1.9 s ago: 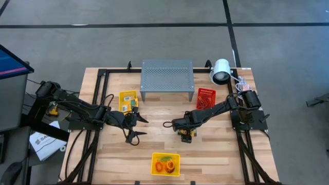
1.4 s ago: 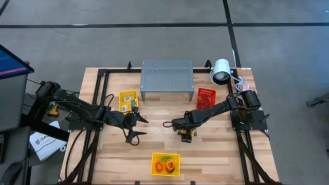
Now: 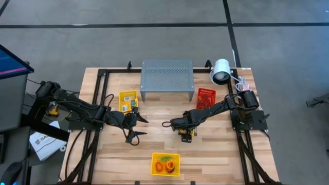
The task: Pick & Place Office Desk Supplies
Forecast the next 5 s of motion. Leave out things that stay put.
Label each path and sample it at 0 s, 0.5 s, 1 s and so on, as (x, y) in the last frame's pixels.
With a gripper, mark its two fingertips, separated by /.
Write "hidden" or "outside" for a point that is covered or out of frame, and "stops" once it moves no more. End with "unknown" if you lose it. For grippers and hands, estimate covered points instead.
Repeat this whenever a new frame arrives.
yellow battery pack: (188, 131) (188, 131) (188, 131) (187, 128) (182, 124) (178, 121) hidden (168, 107) stops
robot's left gripper: (149, 122)/(147, 133) (149, 122)/(147, 133) (149, 122)/(147, 133) (149, 122)/(147, 133) (149, 122)/(147, 133) (149, 121)/(149, 131) (151, 109)/(154, 114) (158, 107)/(160, 112) (165, 107)/(167, 112) (165, 108)/(166, 111) (165, 107)/(166, 109)
robot's right gripper: (185, 135)/(186, 124) (185, 135)/(186, 124) (185, 135)/(186, 125) (185, 132)/(186, 122) (184, 131)/(185, 120) (174, 124)/(174, 113) (170, 115)/(170, 104) (167, 113)/(168, 102) stops

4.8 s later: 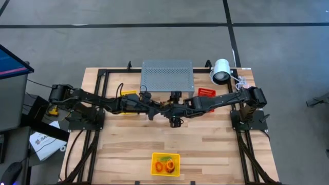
yellow battery pack: (168, 106) (167, 105) (167, 105) (164, 106) (154, 107) (144, 109) (135, 110) (132, 107) (130, 105) stops
robot's left gripper: (165, 108)/(166, 109) (165, 107)/(166, 108) (165, 107)/(166, 108) (165, 107)/(165, 107) (157, 104)/(158, 105) (143, 106)/(143, 107) (130, 106)/(131, 107) (127, 99)/(127, 100) (126, 96)/(127, 98) (126, 96)/(127, 97) (127, 97)/(129, 100)
robot's right gripper: (167, 113)/(168, 101) (167, 113)/(168, 101) (167, 115)/(167, 101) (168, 117)/(168, 102) (173, 114)/(173, 99) (179, 112)/(181, 96) (182, 116)/(185, 101) (182, 119)/(185, 104) stops

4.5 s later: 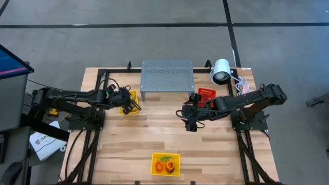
robot's left gripper: (126, 96)/(127, 97) (127, 97)/(129, 100) (128, 95)/(132, 102) (131, 98)/(135, 105) (140, 107)/(141, 115) (142, 116)/(142, 125) (139, 115)/(138, 124) (136, 109)/(135, 118) (136, 104)/(136, 112) stops
robot's right gripper: (182, 119)/(185, 104) (182, 119)/(185, 104) (183, 119)/(186, 104) (181, 119)/(185, 104) (168, 115)/(172, 100) (152, 121)/(154, 105) (155, 138)/(155, 119) (179, 118)/(179, 101) (193, 105)/(196, 91) (198, 109)/(202, 97) (202, 117)/(206, 105)

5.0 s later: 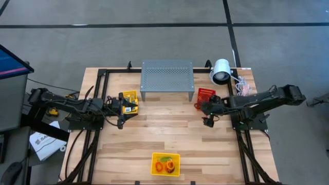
robot's right gripper: (202, 117)/(206, 105) (203, 119)/(207, 107) (204, 118)/(208, 107) (205, 116)/(207, 108) (205, 114)/(207, 109) (206, 113)/(207, 110) (206, 112)/(206, 111) (206, 111)/(206, 111) (208, 112)/(208, 112) (207, 111)/(207, 111) (210, 110)/(210, 110)

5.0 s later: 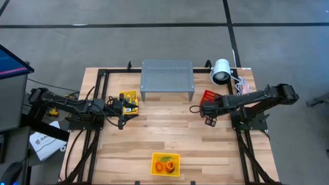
red basket of rubber bands: (210, 103) (210, 99) (212, 93) (208, 85) (198, 77) (191, 74) (187, 76) stops
robot's right gripper: (210, 110)/(210, 110) (210, 108)/(210, 108) (211, 103)/(211, 103) (208, 97)/(208, 97) (201, 88)/(201, 88) (194, 84)/(194, 84) (190, 84)/(190, 84) (190, 84)/(190, 84) (190, 85)/(190, 84) (190, 85)/(190, 84) (189, 88)/(190, 81)

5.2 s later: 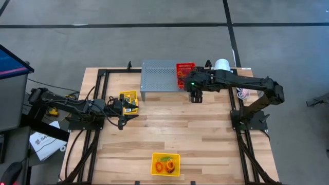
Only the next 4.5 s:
yellow basket with tape rolls: (166, 164) (166, 164) (166, 164) (166, 164) (166, 164) (166, 164) (166, 164) (166, 160) (162, 152) (159, 135)
robot's left gripper: (139, 107)/(139, 115) (139, 107)/(139, 115) (140, 110)/(140, 118) (143, 113)/(142, 121) (143, 116)/(142, 124) stops
robot's right gripper: (190, 89)/(190, 80) (191, 101)/(192, 91) (182, 124)/(181, 114) (175, 151)/(173, 142) (172, 158)/(171, 149) (174, 158)/(172, 149) (174, 158)/(173, 149) (175, 152)/(175, 151) (172, 144)/(172, 144) (172, 128)/(172, 128)

